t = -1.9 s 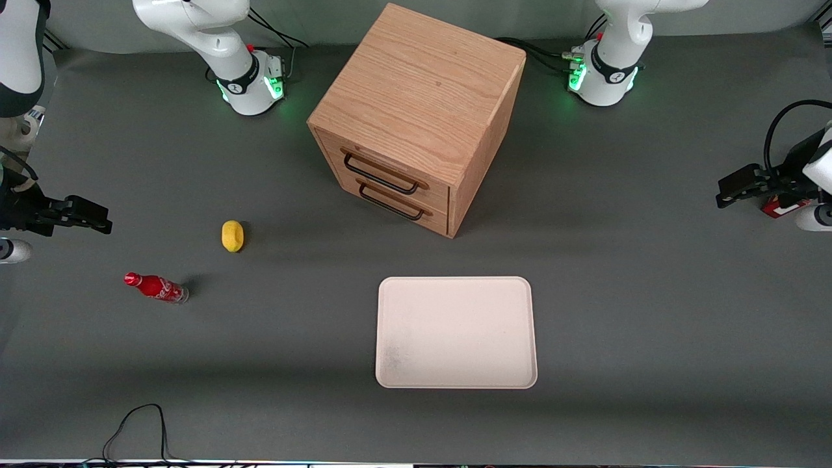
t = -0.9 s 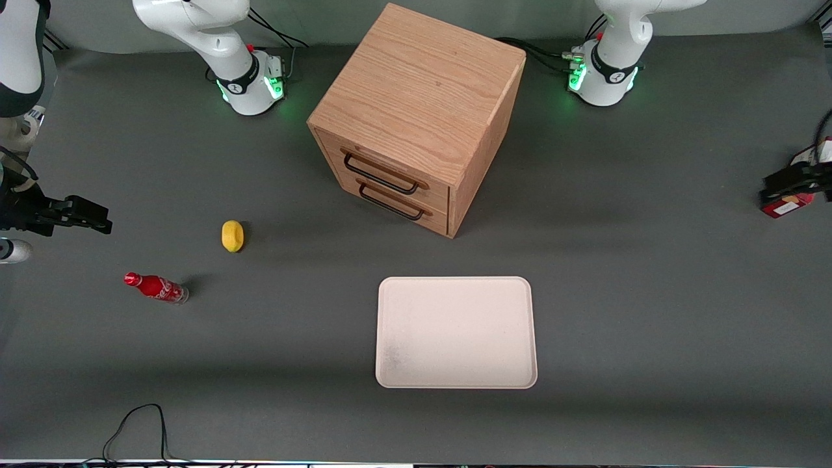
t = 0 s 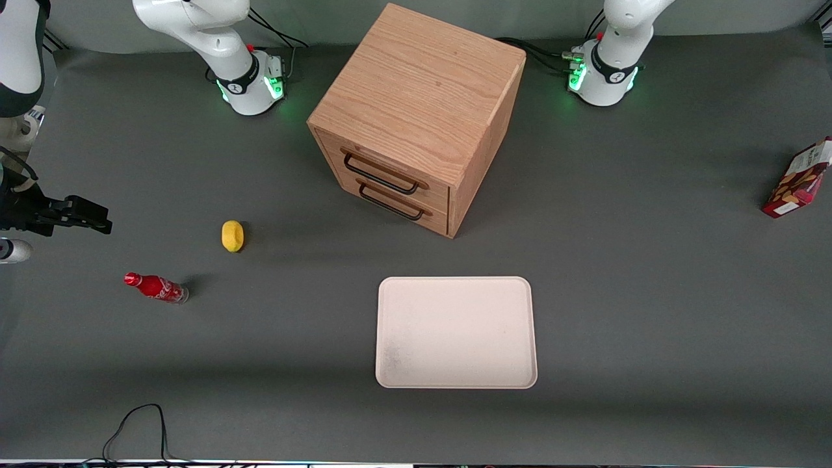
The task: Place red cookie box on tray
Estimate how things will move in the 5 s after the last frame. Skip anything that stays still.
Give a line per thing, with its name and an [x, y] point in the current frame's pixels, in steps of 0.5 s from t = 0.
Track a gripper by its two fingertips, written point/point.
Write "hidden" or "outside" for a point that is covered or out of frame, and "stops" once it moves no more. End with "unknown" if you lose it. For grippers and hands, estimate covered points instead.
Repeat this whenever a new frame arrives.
gripper: outside outside outside outside outside [820, 157]/outside [809, 164]/outside [801, 165]/[831, 187] [808, 176]/[814, 181] [814, 178]/[815, 179] outside

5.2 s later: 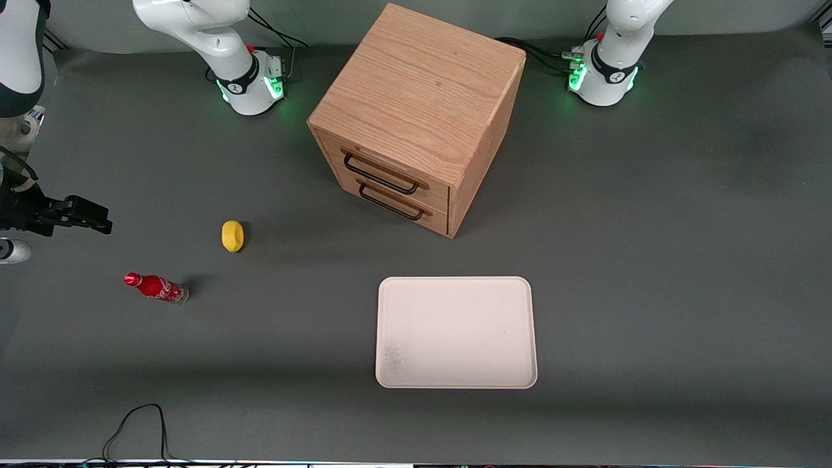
red cookie box: hidden hidden [830, 194] [723, 225] [593, 253] [534, 288] [519, 316] [521, 320] [522, 323] stops
gripper: outside outside outside [718, 235]/[720, 235] [601, 258]/[602, 258] [541, 296]/[542, 296] [525, 323]/[526, 322] [527, 331]/[528, 331] [527, 330]/[530, 330] [514, 317]/[547, 317] [564, 242]/[618, 242]

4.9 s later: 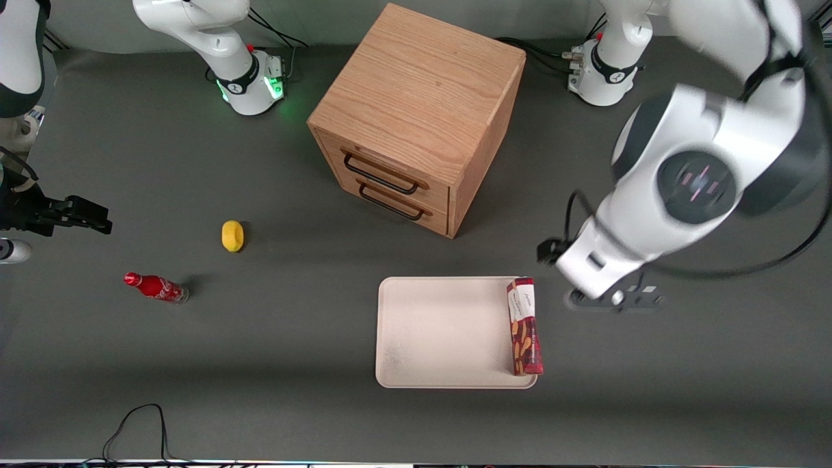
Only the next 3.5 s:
gripper: [553, 259]/[604, 259] [638, 211]/[698, 210] [697, 222]/[756, 221] [722, 221]/[781, 220] [712, 212]/[769, 212] [714, 204]/[771, 204] stops

